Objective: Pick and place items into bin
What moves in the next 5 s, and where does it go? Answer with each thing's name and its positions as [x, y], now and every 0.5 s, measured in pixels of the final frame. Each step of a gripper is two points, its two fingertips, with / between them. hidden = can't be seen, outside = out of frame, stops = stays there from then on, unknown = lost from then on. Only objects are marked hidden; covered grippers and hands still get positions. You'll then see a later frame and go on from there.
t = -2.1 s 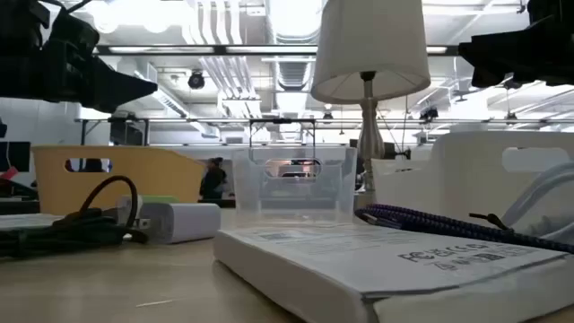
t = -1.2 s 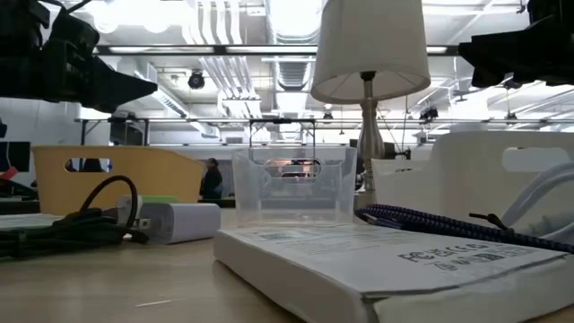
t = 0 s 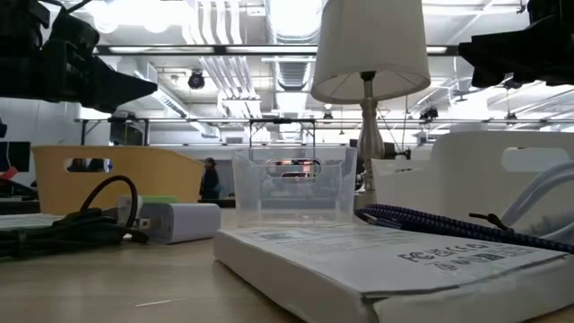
robot's left gripper: [154, 104]/[154, 103] [154, 104]/[154, 103] [154, 105]/[154, 105] [154, 104]/[154, 104] [154, 50]/[154, 50] [142, 27]/[142, 27] [169, 27]/[169, 20] [151, 42]/[147, 25] outside outside outside
robot's right gripper: [466, 44]/[455, 50] [464, 45]/[454, 50] [472, 1]/[460, 14] [466, 4]/[457, 16] outside/[463, 2] outside [446, 10]/[442, 30] [426, 52]/[432, 73] [405, 57]/[392, 73] [316, 114]/[286, 112] [203, 155]/[179, 139]

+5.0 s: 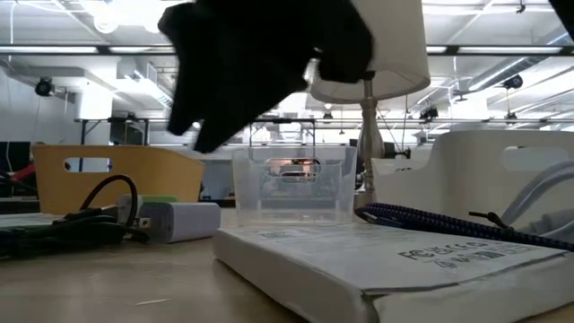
white USB charger: [179, 223] [179, 223] [185, 192] [191, 162] [197, 131] [262, 119] [311, 194] [316, 208] stops
clear plastic bin: [294, 186] [294, 186] [298, 186] [301, 186] [305, 186] stops
robot's right gripper: [194, 153]/[171, 138] [197, 219]/[173, 202] [203, 232]/[179, 223] [191, 241]/[174, 230] [199, 126]/[200, 139] [280, 125]/[284, 128] [305, 180]/[302, 178] [277, 175]/[277, 172] [226, 100]/[204, 99] [165, 164]/[146, 152] [142, 206]/[123, 186]

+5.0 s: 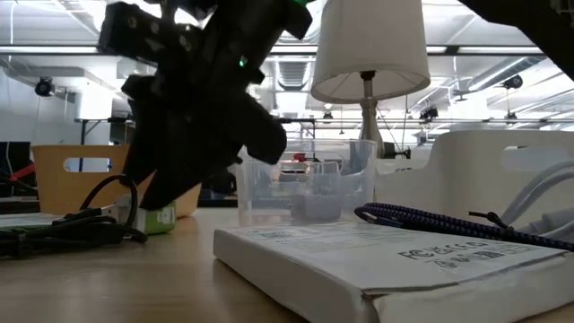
green and white charger: [146, 214] [146, 215] [145, 216] [149, 184] [223, 144] [309, 151] [324, 175] stops
white plastic bin: [484, 185] [484, 185] [484, 185] [484, 185] [484, 185] [484, 185] [484, 185] [484, 185] [480, 185] [476, 185] [473, 185]
robot's left gripper: outside outside outside outside outside outside outside [50, 25]/outside [66, 27]/outside [69, 28]/outside [70, 34]/outside
robot's right gripper: [143, 209]/[124, 189] [164, 224]/[147, 212] [161, 228]/[143, 214] [155, 220]/[145, 212] [236, 90]/[237, 96] [326, 167]/[314, 162] [355, 76]/[338, 81] outside outside outside outside

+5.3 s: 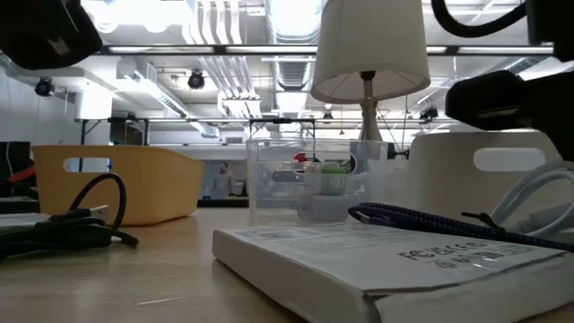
bundled pale cable: hidden hidden hidden [480, 66] hidden hidden hidden hidden [94, 79] [98, 115] [97, 154]
coiled white USB cable: [541, 205] [541, 205] [541, 205] [530, 206] [522, 206] stops
robot's left gripper: [74, 36]/outside [82, 43]/[60, 4] [83, 48]/[63, 11] [93, 47]/[74, 10] outside outside outside [123, 0]/outside [97, 82]/[97, 81] [96, 118]/[97, 116] [95, 156]/[113, 130]
robot's right gripper: outside outside outside outside outside outside outside outside [180, 21]/[201, 40] outside/[207, 18] outside/[204, 11]

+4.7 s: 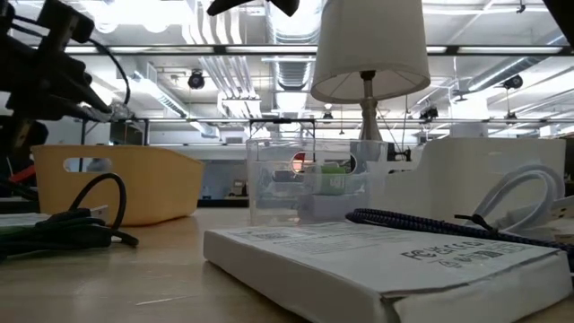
bundled pale cable: [100, 133] [94, 169] hidden hidden hidden hidden hidden hidden hidden hidden hidden
coiled white USB cable: [522, 206] [522, 206] [522, 206] [522, 206] [522, 206] [518, 208] [480, 207] [439, 109] [208, 18] [123, 106] hidden
purple braided cable: [460, 231] [460, 231] [460, 231] [460, 231] [460, 231] [458, 233] [458, 234] [466, 196] [468, 239] stops
robot's left gripper: [101, 133]/[103, 128] [90, 129]/[107, 92] [43, 2]/outside outside outside outside outside [3, 68]/outside outside outside outside
robot's right gripper: outside/[205, 14] outside/[216, 19] [254, 60]/[246, 77] [429, 106]/[404, 121] [511, 187]/[481, 187] [476, 266]/[461, 252] [418, 256]/[418, 252] [387, 139]/[388, 140] [178, 29]/[180, 33] [97, 95]/[100, 98] [117, 108]/[142, 127]

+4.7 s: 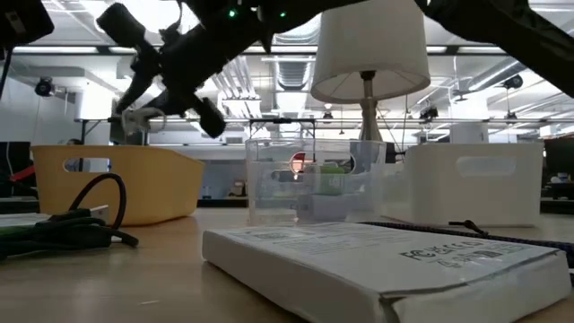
flat white box: [388, 269] [388, 269] [388, 269] [388, 269] [388, 269] [388, 269] [388, 269] [347, 273] [336, 275] stops
purple braided cable: [468, 239] [468, 239] [468, 239] [468, 239] [468, 239] [468, 238] [464, 236] [252, 76] [149, 81] hidden hidden
robot's left gripper: outside outside [13, 40]/outside outside outside outside outside outside [55, 3]/outside [60, 45]/[41, 3] [33, 60]/[5, 16]
robot's right gripper: [115, 111]/[122, 117] [134, 93]/[164, 112] [327, 62]/[332, 70] [477, 166]/[486, 165] [507, 265]/[518, 250] [484, 273]/[509, 264] [463, 268]/[468, 264] [222, 50]/[223, 51] [121, 64]/[121, 65] [135, 103]/[141, 109] [144, 32]/[166, 59]

